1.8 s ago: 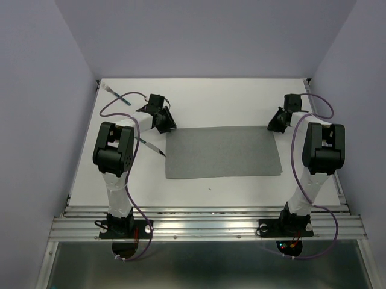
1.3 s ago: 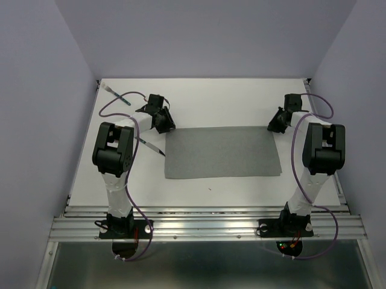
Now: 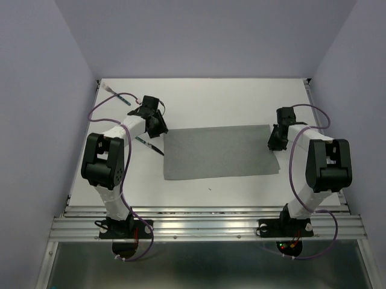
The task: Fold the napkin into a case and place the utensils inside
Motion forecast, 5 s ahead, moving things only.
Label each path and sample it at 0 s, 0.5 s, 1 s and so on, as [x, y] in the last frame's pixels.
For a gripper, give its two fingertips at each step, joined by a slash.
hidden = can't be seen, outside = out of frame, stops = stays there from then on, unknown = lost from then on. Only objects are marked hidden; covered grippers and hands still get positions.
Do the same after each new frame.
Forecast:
grey cloth napkin: [220, 152] [221, 152] [223, 152] [222, 155] [217, 156] [212, 157] [209, 158] [208, 158] [207, 157] [210, 157] [214, 157]
robot's left gripper: [159, 135]/[166, 132] [158, 142]/[164, 139] [169, 145]/[176, 143] [181, 146]/[187, 144] [183, 147]/[189, 144] [183, 147]/[189, 145] [190, 150]/[196, 148] [180, 150]/[186, 147] [174, 160]/[179, 158] [187, 164]/[188, 163] [191, 164]/[192, 164]
robot's right gripper: [271, 148]/[273, 149] [275, 148]/[275, 148] [275, 144]/[275, 144] [256, 140]/[256, 140] [217, 144]/[217, 144] [199, 144]/[199, 144] stops

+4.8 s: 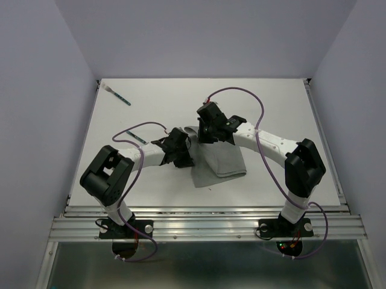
robot's left gripper: [192, 165]/[193, 164] [186, 163]/[187, 163] [188, 157]/[189, 157] [185, 153]/[186, 152] [174, 152]/[174, 152] [173, 152]/[175, 152] [173, 152]/[177, 150] [176, 150]/[180, 148] [175, 151]/[179, 149] [175, 149]/[179, 147] [186, 141]/[190, 139]
robot's right gripper: [199, 139]/[199, 139] [201, 144]/[201, 144] [201, 145]/[201, 145] [201, 145]/[201, 145] [198, 150]/[198, 150] [184, 152]/[193, 152] [197, 148]/[206, 149] [195, 162]/[210, 163] [186, 171]/[199, 169] [186, 175]/[197, 170] [232, 143]/[234, 143]

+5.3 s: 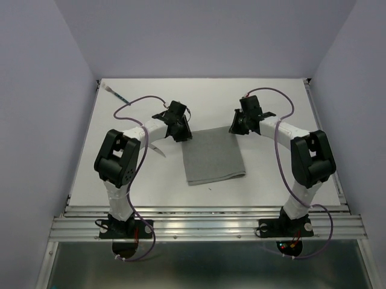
robot's left gripper: [186, 139]/[191, 137] [183, 140]/[187, 138] [183, 137]/[187, 135] [181, 131]/[185, 130] [184, 136]/[188, 135] [185, 136]/[189, 134] [185, 127]/[189, 126] [177, 128]/[182, 127] [167, 134]/[172, 132] [153, 135]/[159, 132] [148, 136]/[153, 134]
robot's right gripper: [231, 131]/[232, 131] [232, 130]/[232, 130] [233, 132]/[234, 132] [235, 128]/[237, 129] [231, 161]/[233, 161] [237, 173]/[238, 173] [239, 174]/[239, 174] [235, 135]/[236, 135] [231, 134]/[232, 135] [191, 154]/[198, 152] [182, 180]/[188, 176]

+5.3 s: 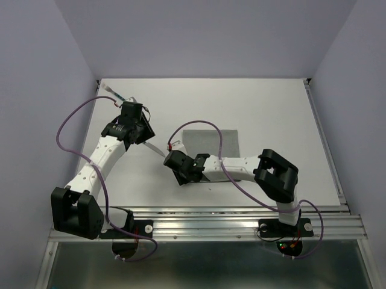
robot's right gripper: [181, 177]/[187, 174] [183, 176]/[187, 174] [182, 176]/[187, 174] [182, 175]/[185, 173] [183, 173]/[183, 173] [184, 165]/[184, 165] [203, 142]/[203, 142] [221, 132]/[221, 132] [229, 129]/[229, 129] [232, 129]/[232, 129] [228, 129]/[235, 131]

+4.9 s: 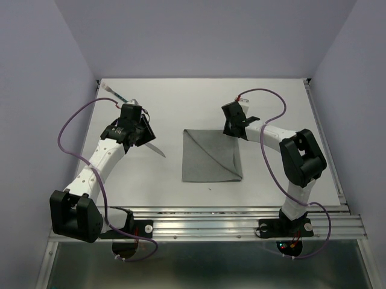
robot's left gripper: [149, 139]/[155, 137] [161, 139]/[167, 137] [184, 135]/[190, 133] [190, 141]/[195, 140] [190, 141]/[195, 140] [190, 141]/[195, 139] [190, 142]/[195, 140] [192, 137]/[197, 136] [193, 133]/[198, 132] stops
robot's right gripper: [229, 130]/[234, 131] [233, 122]/[240, 123] [232, 149]/[238, 150] [230, 158]/[236, 159] [233, 154]/[239, 155] [231, 153]/[234, 153] [230, 167]/[231, 168] [236, 165]/[237, 165] [236, 160]/[237, 160] [235, 170]/[236, 170] [232, 159]/[233, 160]

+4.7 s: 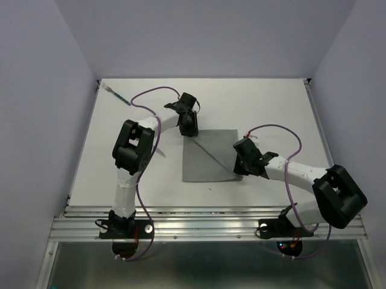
robot's left gripper: [192, 135]/[197, 135] [189, 132]/[195, 131] [184, 135]/[189, 134] [183, 132]/[188, 131] [187, 125]/[193, 124] [188, 129]/[193, 128] stops
robot's right gripper: [235, 169]/[236, 169] [224, 154]/[225, 154] [213, 152]/[214, 152] [220, 146]/[221, 146] [233, 171]/[234, 172] [236, 150]/[241, 151] [233, 135]/[238, 136] [232, 136]/[235, 136] [231, 134]/[234, 135] [228, 132]/[231, 132] [230, 133]/[230, 133]

